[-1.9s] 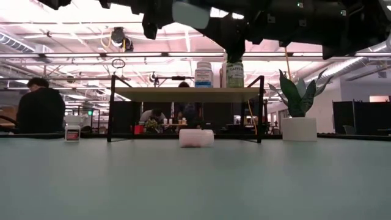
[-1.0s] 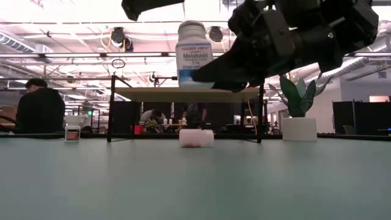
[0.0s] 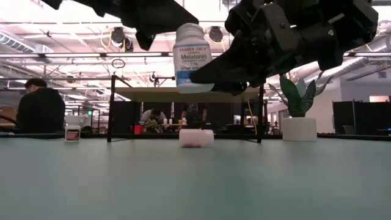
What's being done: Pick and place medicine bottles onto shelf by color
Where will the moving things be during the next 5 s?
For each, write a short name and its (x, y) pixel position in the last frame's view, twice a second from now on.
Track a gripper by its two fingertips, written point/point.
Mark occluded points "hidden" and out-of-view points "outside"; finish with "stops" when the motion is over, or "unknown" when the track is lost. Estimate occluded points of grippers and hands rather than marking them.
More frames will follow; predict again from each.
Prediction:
white melatonin bottle with blue label: (193, 59) (201, 63) (210, 73) (210, 64) (207, 29) (205, 25) (199, 52) (196, 49) stops
robot's left gripper: (197, 33)/(197, 33) (200, 61)/(200, 61) (203, 55)/(204, 55) (205, 55)/(206, 52) (194, 41)/(194, 23) (192, 30)/(194, 9) (186, 26)/(186, 3) (189, 40)/(192, 17) (196, 33)/(200, 12) (202, 29)/(205, 13) (201, 29)/(204, 15)
robot's right gripper: (188, 72)/(188, 80) (191, 85)/(192, 92) (201, 75)/(200, 83) (204, 76)/(202, 83) (198, 6)/(196, 20) (198, 22)/(196, 35) (193, 73)/(192, 79) (191, 65)/(189, 72) stops

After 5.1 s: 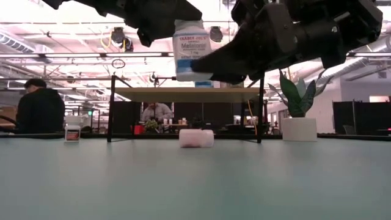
white melatonin bottle with blue label: (192, 48) (173, 50) (172, 63) (183, 78) (184, 83) stops
robot's left gripper: (199, 30)/(201, 17) (181, 36)/(183, 31) (176, 53)/(177, 51) (190, 72)/(190, 70) (189, 77)/(189, 74) (190, 77)/(190, 75) (177, 54)/(178, 53) (151, 46)/(153, 40) (109, 65)/(115, 63) (79, 103)/(88, 106) (73, 107)/(84, 110)
robot's right gripper: (191, 70)/(190, 76) (201, 72)/(206, 79) (241, 59)/(240, 70) (260, 63)/(258, 79) (262, 67)/(259, 82) (262, 67)/(259, 82) (262, 67)/(259, 82) (262, 66)/(259, 81) (264, 59)/(259, 76) (263, 43)/(257, 62) (263, 38)/(256, 59)

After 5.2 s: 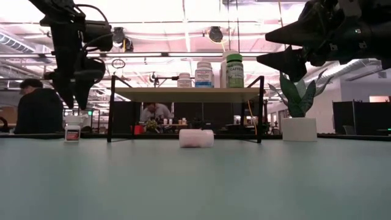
small white bottle with red label: (72, 132) (72, 132) (72, 132) (72, 132) (71, 130) (88, 115) (134, 86) (172, 65) (180, 78) (181, 81) (181, 82)
robot's left gripper: (73, 108)/(84, 110) (70, 114)/(82, 116) (68, 118)/(80, 120) (69, 124)/(80, 127) (73, 122)/(78, 124) (72, 99)/(77, 99) (127, 49)/(132, 46) (172, 64)/(176, 62) (179, 79)/(183, 77) (180, 77)/(184, 76) (182, 77)/(186, 75)
robot's right gripper: (263, 38)/(256, 59) (265, 36)/(257, 58) (266, 35)/(257, 57) (269, 29)/(259, 52) (269, 29)/(258, 52) (269, 30)/(259, 53) (269, 31)/(259, 53) (271, 30)/(260, 53) stops

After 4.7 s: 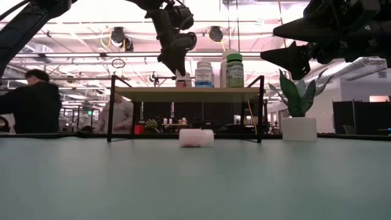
unlabelled pinkish white bottle: (196, 138) (196, 138) (196, 138) (196, 138) (196, 138) (200, 116) (205, 79) (211, 43) hidden hidden hidden
robot's left gripper: (180, 77)/(184, 75) (182, 77)/(186, 75) (173, 55)/(178, 54) (170, 24)/(174, 18) (203, 89)/(208, 88) (199, 137)/(204, 139) (202, 135)/(205, 135) (218, 47)/(220, 39) outside outside outside
robot's right gripper: (271, 33)/(260, 55) (271, 35)/(260, 57) (271, 35)/(260, 58) (271, 34)/(260, 57) (271, 32)/(260, 57) (271, 35)/(260, 58) (271, 38)/(261, 60) (272, 19)/(260, 45) outside outside outside/(213, 4)

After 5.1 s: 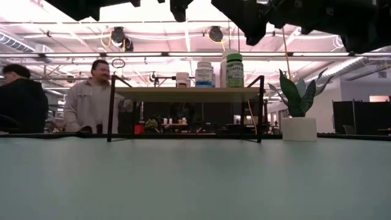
unlabelled pinkish white bottle: hidden hidden (219, 9) (218, 43) (215, 55) (214, 60) (214, 60) (214, 57) (191, 43) (183, 52) (180, 67)
robot's left gripper: outside outside (227, 0)/outside (223, 29)/(226, 10) (220, 43)/(223, 31) (217, 51)/(222, 39) (218, 52)/(222, 41) (218, 50)/(221, 42) (197, 30)/(200, 22) (176, 52)/(181, 50) (179, 70)/(185, 68)
robot's right gripper: outside/(212, 2) outside/(208, 5) (208, 15)/(208, 27) (209, 59)/(210, 64) (207, 68)/(208, 74) (207, 75)/(209, 82) (207, 75)/(209, 82) (208, 75)/(210, 81) (219, 76)/(223, 81) stops

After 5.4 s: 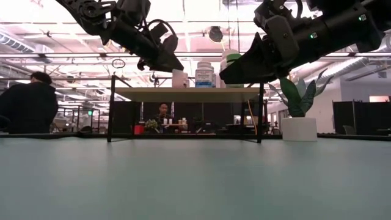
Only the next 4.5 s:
robot's left gripper: (178, 71)/(184, 69) (176, 59)/(185, 55) (133, 63)/(135, 54) (3, 70)/outside outside outside (11, 74)/(7, 62) (6, 82)/(5, 73) outside outside
robot's right gripper: (219, 77)/(224, 82) (220, 79)/(225, 84) (221, 77)/(222, 83) (219, 67)/(219, 76) (217, 61)/(218, 72) (217, 61)/(218, 72) (218, 60)/(218, 72) (219, 62)/(218, 73) (223, 67)/(220, 79) (223, 65)/(220, 78)

